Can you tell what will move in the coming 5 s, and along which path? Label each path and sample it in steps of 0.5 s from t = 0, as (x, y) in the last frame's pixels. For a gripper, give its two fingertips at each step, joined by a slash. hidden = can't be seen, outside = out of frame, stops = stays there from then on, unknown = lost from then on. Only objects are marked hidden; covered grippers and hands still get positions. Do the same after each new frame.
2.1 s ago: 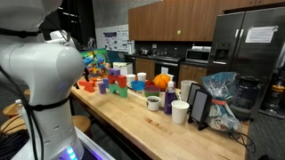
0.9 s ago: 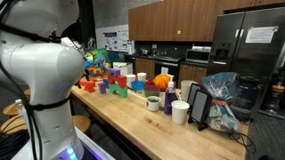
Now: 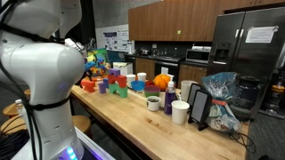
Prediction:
red triangular block: (89, 88) (89, 88) (89, 88) (89, 88) (86, 88) (82, 84) (83, 78) (84, 70) (88, 64) (94, 60) (97, 56)
gripper: (91, 81)/(83, 88) (92, 81)/(83, 88) (93, 83)/(84, 88) (92, 85)/(87, 88) (91, 86)/(87, 88) (84, 83)/(80, 86) (84, 77)/(80, 79) (84, 70)/(80, 73) (88, 64)/(84, 66) (94, 58)/(90, 60) (101, 55)/(97, 57)

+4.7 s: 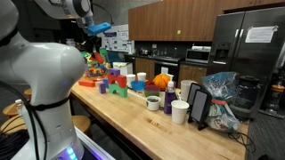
red triangular block: (97, 58) (97, 55) (97, 52) (92, 56) (93, 53) (97, 52) (103, 52) (107, 55) (111, 56) stops
gripper: (97, 56)/(92, 59) (105, 54)/(100, 56) (100, 49)/(97, 53) (92, 53)/(89, 57) (93, 52)/(89, 55) (97, 50)/(93, 52) (103, 50)/(99, 52) (108, 52)/(104, 54) (113, 54)/(109, 56) stops

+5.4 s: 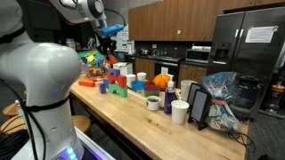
red triangular block: (111, 60) (111, 62) (112, 63) (113, 64) (114, 64) (115, 65) stops
gripper: (114, 57)/(109, 60) (113, 60)/(109, 62) (114, 61)/(109, 63) (114, 62)/(110, 64) (115, 62)/(111, 64) (117, 62)/(113, 65) (117, 63)/(113, 66) (119, 62)/(111, 66) (118, 60)/(109, 65) (111, 57)/(102, 63) (99, 60)/(90, 66)

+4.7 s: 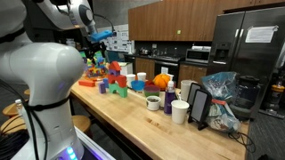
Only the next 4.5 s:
gripper: (108, 57)/(98, 63) (96, 62)/(87, 68) (91, 69)/(83, 76) (88, 69)/(80, 76) (86, 68)/(79, 76) (86, 68)/(79, 76) (89, 68)/(82, 75) (98, 66)/(90, 74) (102, 65)/(93, 72) (102, 65)/(94, 72)

